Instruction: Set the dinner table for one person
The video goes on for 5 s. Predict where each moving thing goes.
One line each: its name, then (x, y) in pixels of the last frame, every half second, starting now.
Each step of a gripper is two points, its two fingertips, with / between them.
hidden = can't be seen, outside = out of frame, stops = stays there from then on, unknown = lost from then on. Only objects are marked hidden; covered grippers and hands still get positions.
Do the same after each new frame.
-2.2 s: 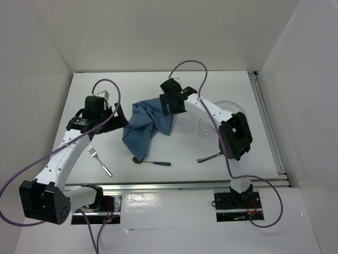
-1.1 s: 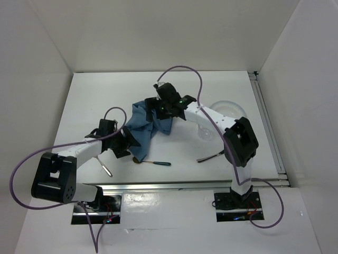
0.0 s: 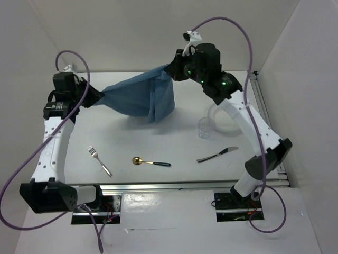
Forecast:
blue cloth placemat: (143, 96) (144, 100) (147, 94) (147, 80) (142, 108) (142, 108) (142, 108) (142, 108) (136, 111) (131, 113) (131, 109)
robot's left gripper: (103, 95)/(103, 95) (94, 77)/(94, 77) (110, 68)/(110, 68) (106, 87)/(110, 85) (99, 110)/(103, 108) (102, 126)/(109, 120) (92, 133)/(102, 122) (98, 126)/(101, 122) (94, 123)/(94, 123) (85, 121)/(85, 121) (85, 120)/(85, 120)
robot's right gripper: (166, 69)/(166, 69) (176, 73)/(176, 73) (179, 66)/(179, 66) (185, 75)/(197, 71) (178, 105)/(178, 105) (163, 124)/(174, 124) (166, 131)/(179, 134) (170, 132)/(183, 139) (169, 132)/(180, 141) (163, 136)/(174, 144) (162, 142)/(162, 142)

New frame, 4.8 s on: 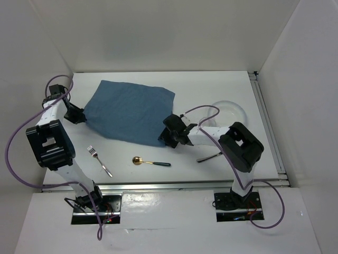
blue cloth placemat: (131, 113) (131, 102) (135, 97) (141, 101) (150, 87) (153, 101) (154, 118) (154, 119) (155, 123) (155, 124) (154, 121)
robot's left gripper: (84, 120)/(84, 120) (83, 109)/(83, 109) (72, 70)/(72, 70) (84, 65)/(84, 65) (95, 58)/(95, 58) (96, 115)/(106, 104) (116, 111)/(116, 111) (124, 130)/(124, 130) (123, 136)/(123, 136) (121, 136)/(121, 136) (120, 143)/(120, 143)
robot's right gripper: (159, 139)/(166, 144) (167, 115)/(167, 115) (186, 82)/(186, 82) (192, 80)/(192, 80) (199, 62)/(199, 62) (194, 108)/(208, 114) (175, 100)/(175, 100) (175, 128)/(175, 128) (177, 139)/(177, 139) (181, 139)/(181, 139) (180, 134)/(180, 134)

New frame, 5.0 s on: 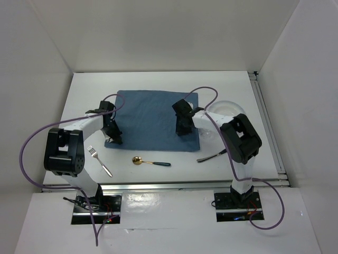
clear drinking glass: (206, 128) (206, 128) (206, 128) (206, 128) (206, 122) (194, 88) (186, 97) stops
robot's left gripper: (120, 143)/(120, 143) (122, 138)/(122, 138) (117, 109)/(123, 106) (118, 113)/(126, 111) (119, 115)/(127, 112) (120, 118)/(127, 116) (118, 120)/(125, 118) (118, 122)/(125, 119) (119, 123)/(126, 121) stops
robot's right gripper: (180, 134)/(180, 134) (183, 131)/(183, 131) (203, 97)/(219, 103) (210, 120)/(222, 125) (216, 123)/(216, 123) (204, 89)/(204, 89) (193, 95)/(196, 96) (215, 88)/(230, 97) (229, 124)/(239, 137) (229, 123)/(236, 137) (232, 121)/(232, 122)

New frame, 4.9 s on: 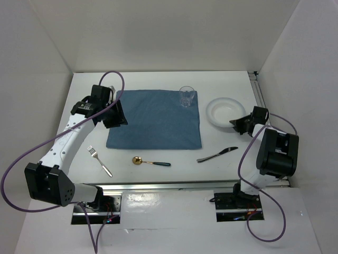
white plate: (226, 112) (234, 101) (182, 102) (160, 110) (153, 116) (152, 119) stops
silver fork: (100, 161) (100, 161) (100, 161) (100, 161) (100, 161) (100, 161) (100, 161) (100, 161) (99, 160) (100, 152) (119, 128)
robot's left gripper: (120, 125)/(127, 123) (120, 121)/(127, 119) (112, 113)/(119, 110) (105, 113)/(113, 109) (106, 115)/(113, 111) (111, 128)/(118, 125) (93, 152)/(102, 145) (96, 164)/(104, 154) (100, 165)/(105, 158) (96, 142)/(96, 142) (122, 120)/(122, 120)
robot's right gripper: (231, 123)/(232, 125) (241, 109)/(242, 111) (189, 99)/(190, 100) (172, 112)/(173, 113) (163, 118)/(164, 119) (158, 118)/(168, 124) (158, 115)/(171, 119) (173, 114)/(186, 117) (176, 114)/(189, 118) (178, 116)/(191, 120) (181, 118)/(194, 121)

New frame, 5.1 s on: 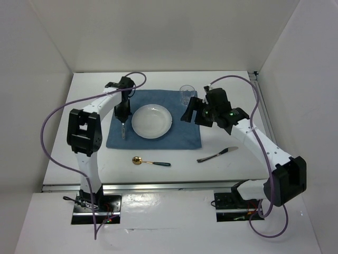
silver table knife: (218, 155) (218, 155) (218, 155) (218, 155) (217, 154) (213, 146) (199, 124) (184, 127) (178, 125) stops
robot's left gripper: (123, 122)/(123, 122) (121, 123)/(128, 123) (118, 110)/(128, 109) (121, 112)/(131, 110) (122, 114)/(133, 112) (122, 117)/(132, 115) (121, 116)/(132, 115) (119, 117)/(129, 116) (117, 119)/(128, 118) (116, 116)/(127, 115) (115, 116)/(126, 115)
robot's right gripper: (182, 118)/(196, 122) (186, 120)/(202, 124) (205, 144)/(220, 153) (206, 152)/(216, 161) (207, 155)/(212, 160) (212, 151)/(214, 153) (194, 125)/(197, 125) (183, 133)/(185, 133) (174, 129)/(185, 130) (161, 148)/(171, 140) (158, 169)/(165, 158)

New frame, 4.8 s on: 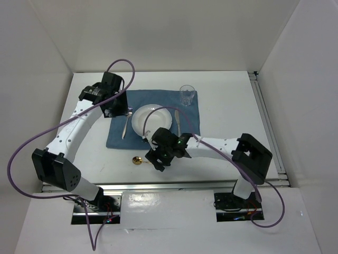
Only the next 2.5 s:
gold spoon with dark handle: (151, 162) (153, 158) (151, 151) (181, 124) (186, 122) (186, 122)
robot's right gripper: (156, 168)/(164, 157) (160, 163)/(161, 163) (158, 161)/(159, 159) (181, 128)/(183, 128) (184, 130)/(188, 130) (183, 120)/(200, 122)

